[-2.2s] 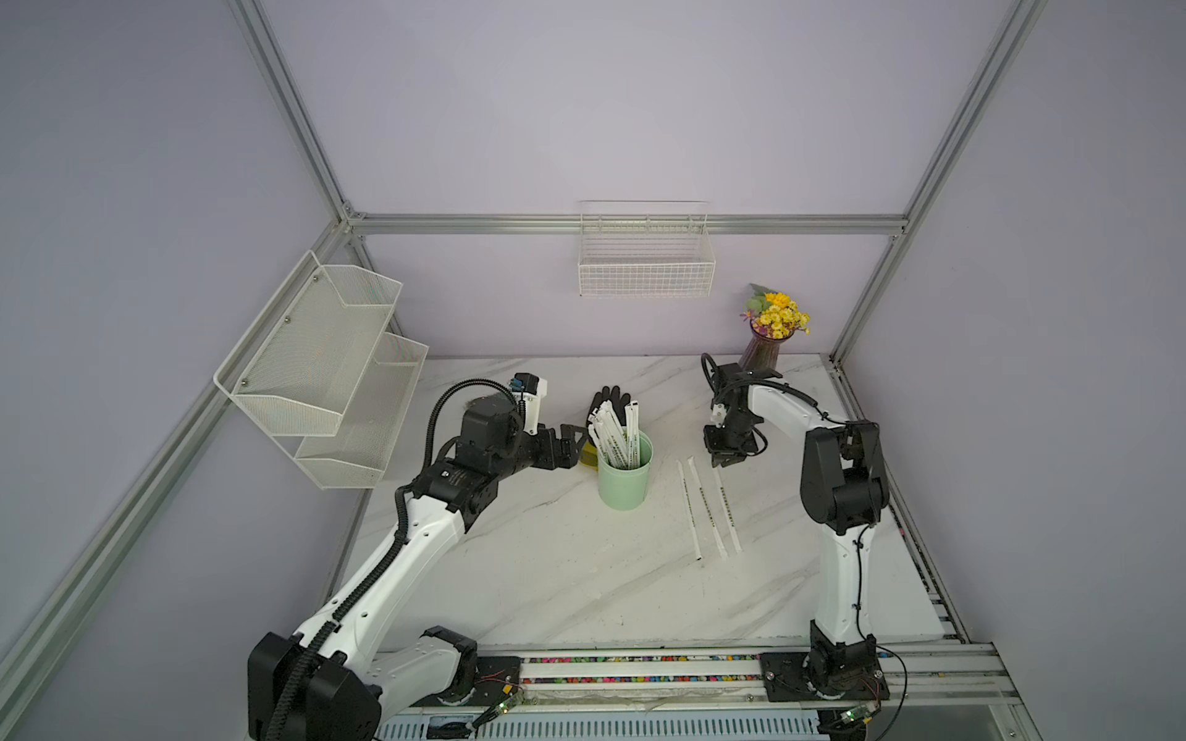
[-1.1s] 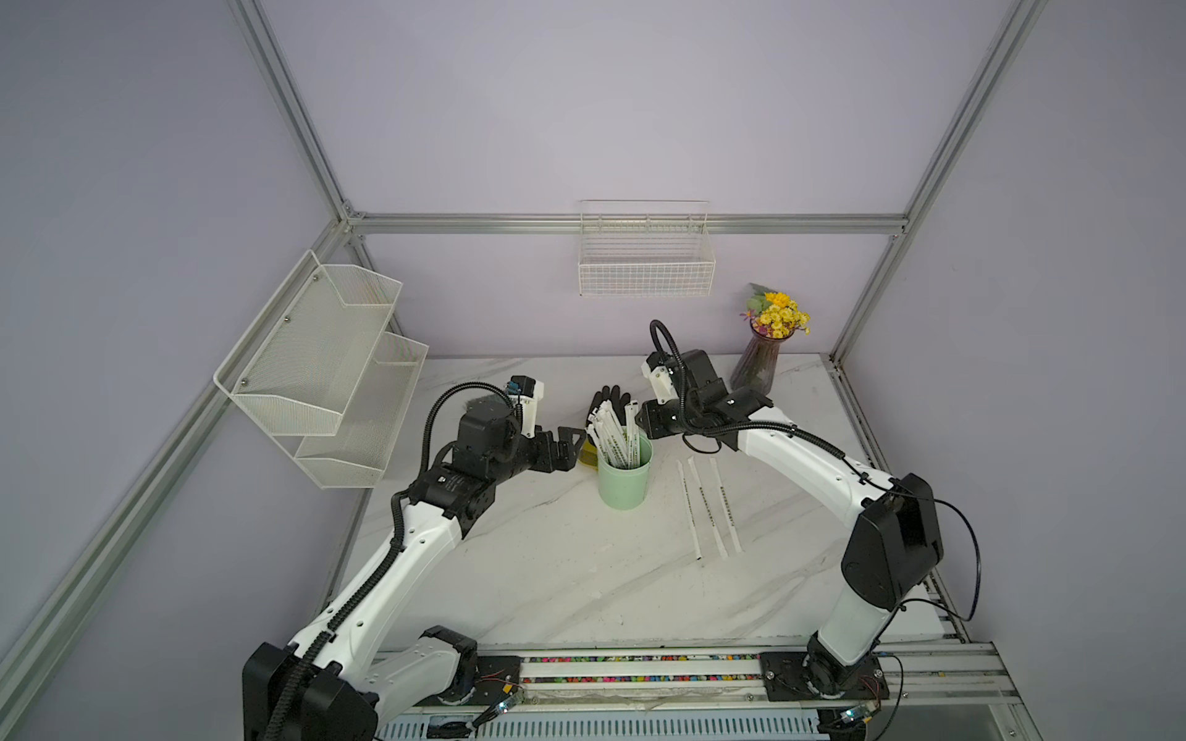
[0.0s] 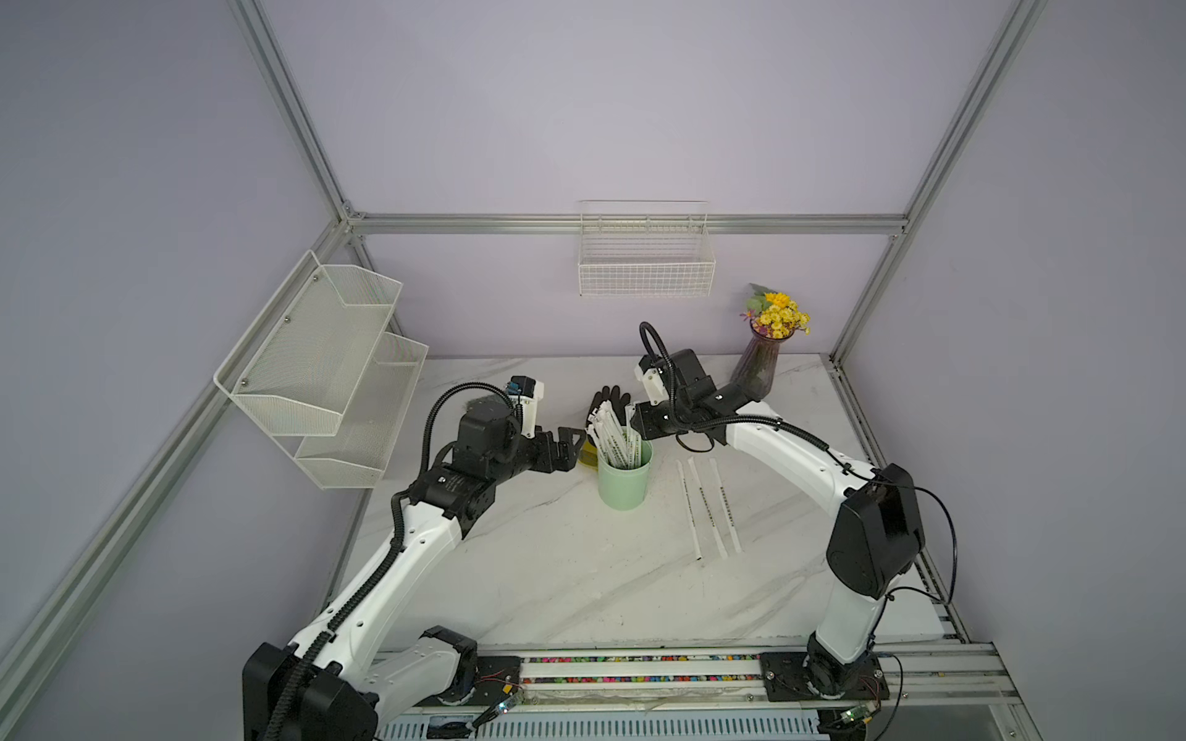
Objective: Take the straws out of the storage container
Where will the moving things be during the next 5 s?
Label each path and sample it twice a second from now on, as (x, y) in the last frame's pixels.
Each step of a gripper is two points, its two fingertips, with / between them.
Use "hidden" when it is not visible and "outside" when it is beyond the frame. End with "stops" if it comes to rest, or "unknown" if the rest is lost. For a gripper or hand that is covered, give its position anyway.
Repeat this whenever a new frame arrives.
white wrapped straw: (634, 446) (634, 442) (635, 435) (643, 409) (670, 421) (705, 446) (739, 471) (751, 496) stops
right gripper: (630, 421)/(632, 417) (634, 416)/(636, 412) (639, 407)/(641, 403) (648, 374)/(650, 370) (673, 381)/(675, 378) (704, 403)/(707, 402) (735, 426)/(738, 425) (741, 452)/(745, 452) (740, 462)/(744, 462) (733, 463)/(738, 463) (730, 463)/(739, 463)

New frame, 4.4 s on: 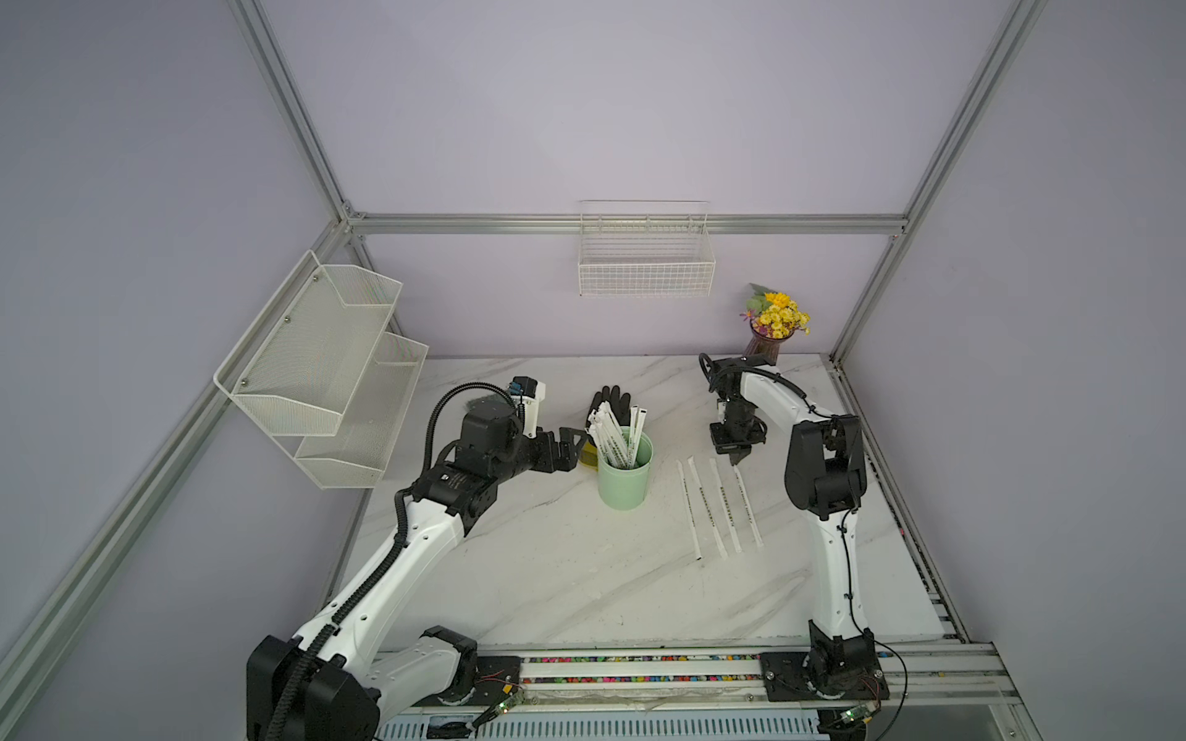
white wrapped straw: (632, 450) (632, 450) (632, 450) (632, 450) (632, 450) (632, 450) (632, 450) (632, 448) (634, 437) (637, 413) (662, 387)
right gripper: (734, 463)/(738, 463) (730, 463)/(739, 463) (719, 447)/(728, 444) (700, 411)/(702, 402) (643, 432)/(645, 421) (637, 424)/(639, 413) (632, 421)/(634, 413) (634, 419)/(636, 415) (636, 406)/(637, 402) (643, 374)/(645, 371) (669, 348)/(671, 345)

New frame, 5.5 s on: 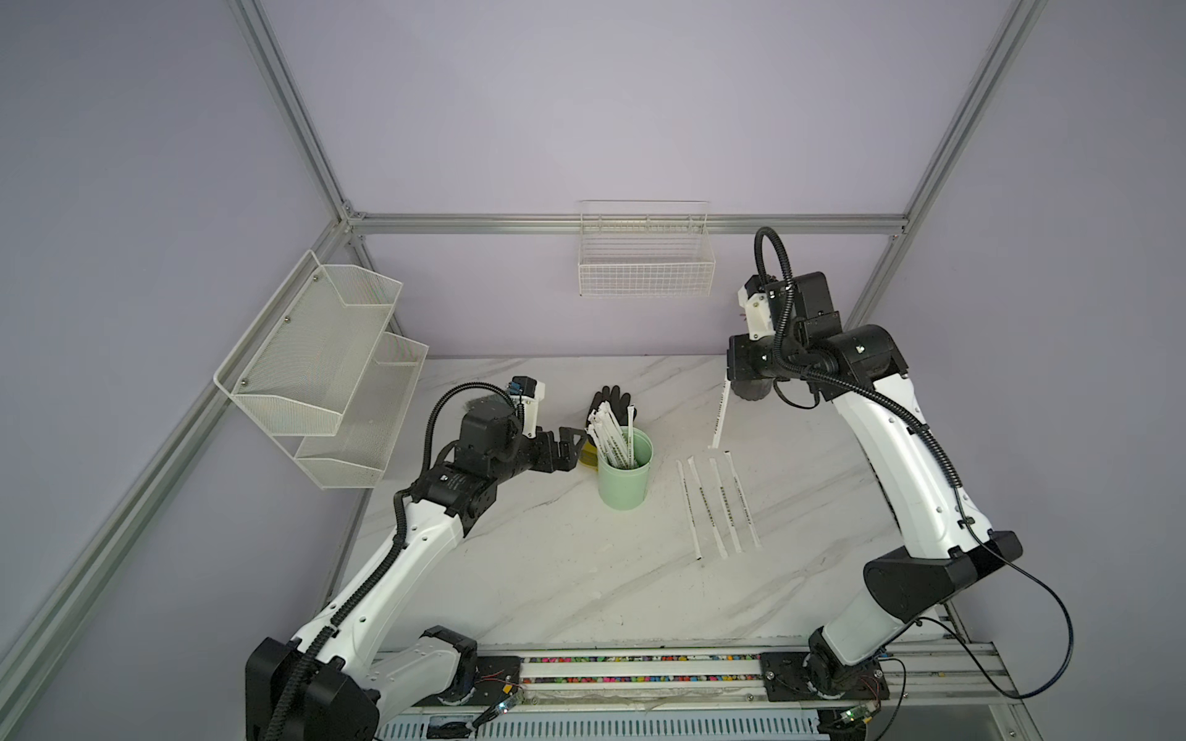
white wrapped straw: (725, 400) (753, 439) (766, 472) (767, 493) (767, 500) (765, 501) stops
right gripper: (728, 365)/(732, 363) (751, 399)/(755, 399) (759, 428)/(763, 428) (757, 446)/(761, 446) (754, 455)/(758, 455) (751, 460)/(755, 460) (748, 461)/(751, 461) (748, 460)/(752, 460) stops

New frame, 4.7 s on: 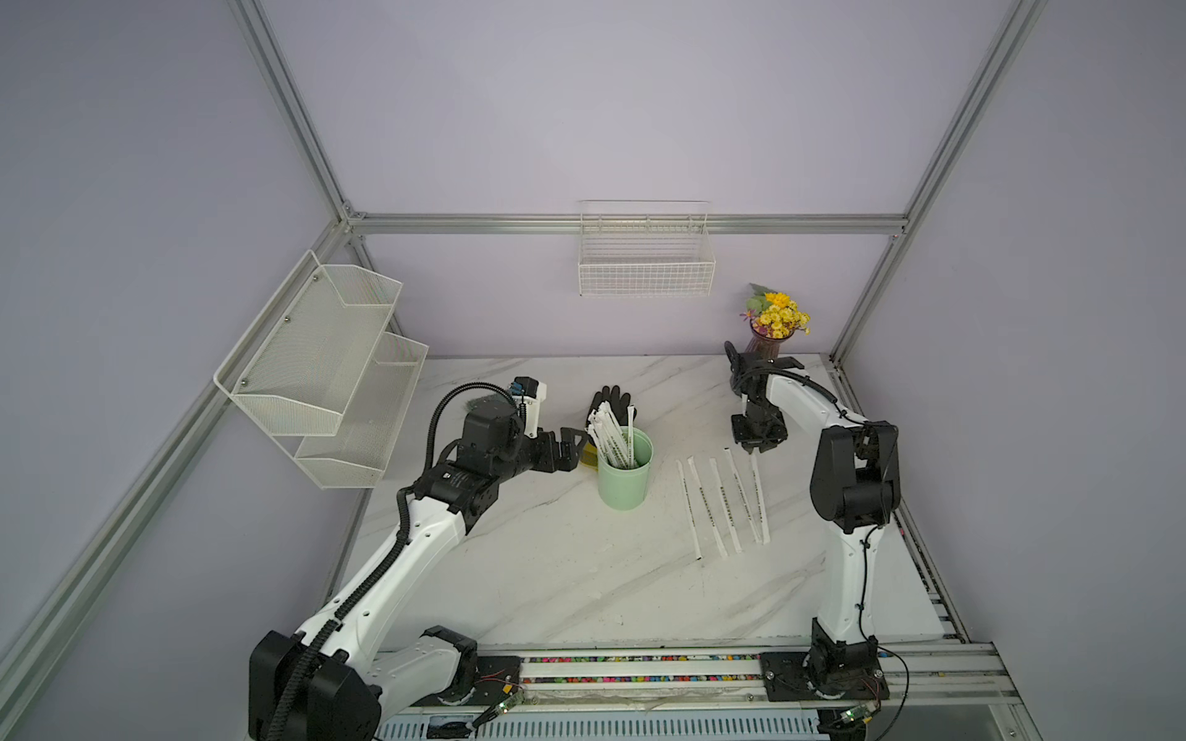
white wrapped straw: (630, 448) (630, 448) (630, 448) (630, 448) (630, 448) (630, 448) (630, 448) (631, 446) (637, 435) (664, 407) (709, 409)
right gripper: (752, 452)/(758, 452) (748, 455)/(759, 455) (741, 458)/(754, 458) (735, 453)/(747, 454) (680, 424)/(682, 415) (628, 430)/(630, 419) (623, 424)/(625, 416) (627, 416)/(629, 411) (639, 398)/(641, 394) (672, 369)/(674, 366) (714, 378)/(717, 375)

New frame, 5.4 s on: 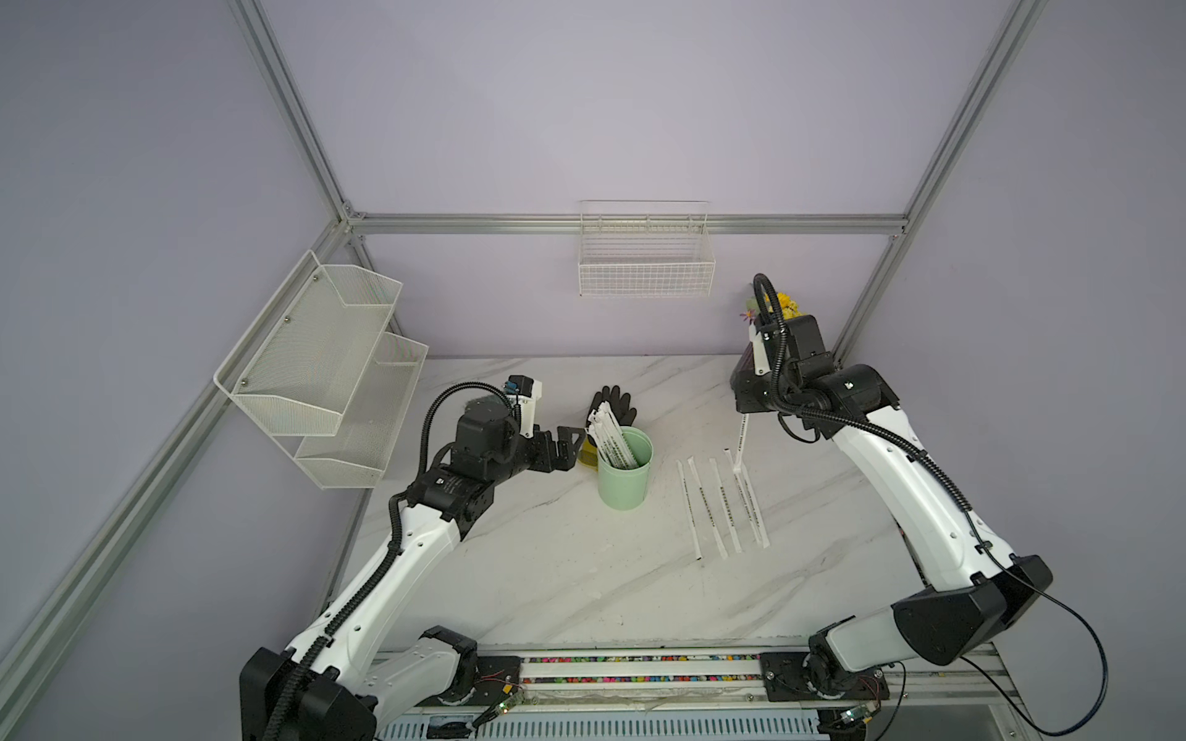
white wrapped straw: (745, 428) (763, 457) (774, 480) (773, 490) (774, 499) stops
right gripper: (745, 404)/(749, 402) (757, 424)/(761, 423) (764, 441)/(768, 441) (761, 451)/(764, 451) (758, 461)/(762, 461) (756, 463)/(763, 463) (752, 457)/(764, 457) (698, 445)/(707, 440) (632, 432)/(636, 421) (620, 432)/(624, 421) (616, 428)/(619, 421)

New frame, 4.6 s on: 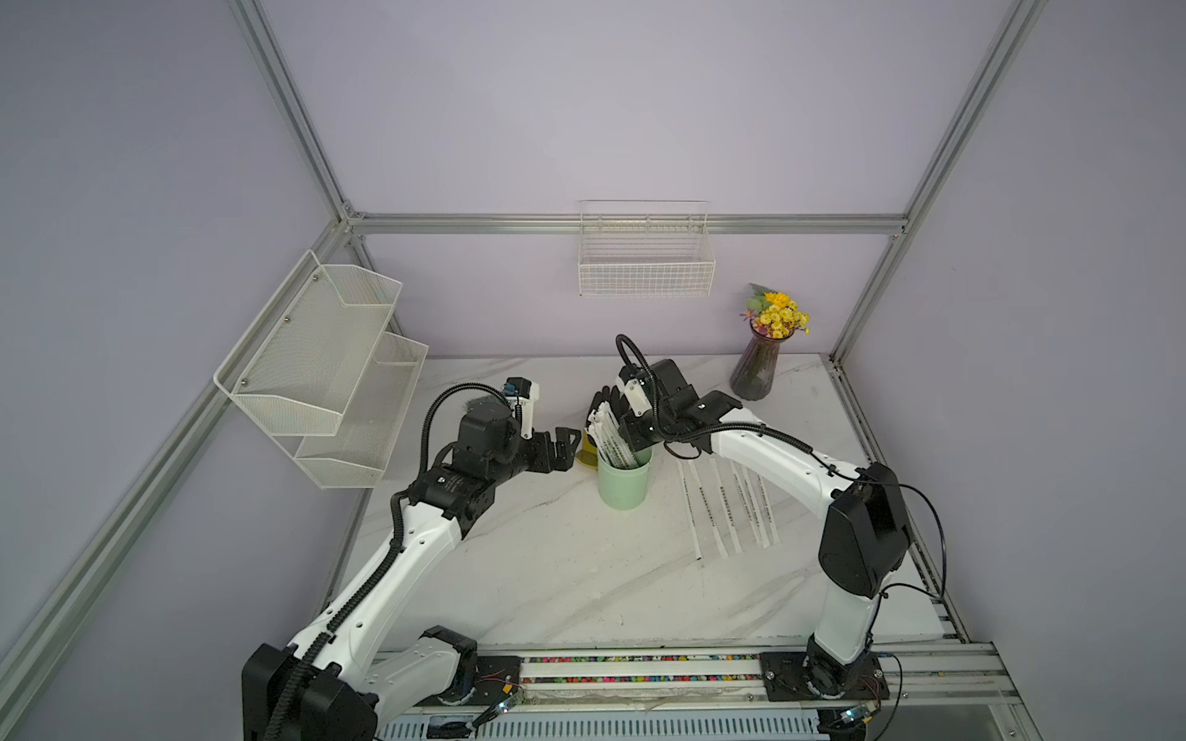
white wrapped straw: (621, 443) (621, 442) (621, 440) (627, 427) (647, 404) (684, 407) (725, 423) (764, 440) (775, 473) (779, 488) (780, 495)
right gripper: (617, 432)/(621, 421) (615, 427)/(619, 421) (615, 423)/(619, 420) (625, 412)/(627, 409) (647, 387)/(650, 383) (683, 391)/(687, 388) (724, 414)/(727, 413) (762, 437)/(766, 437) (771, 454)/(775, 454) (772, 462)/(776, 462) (772, 466)/(776, 466)

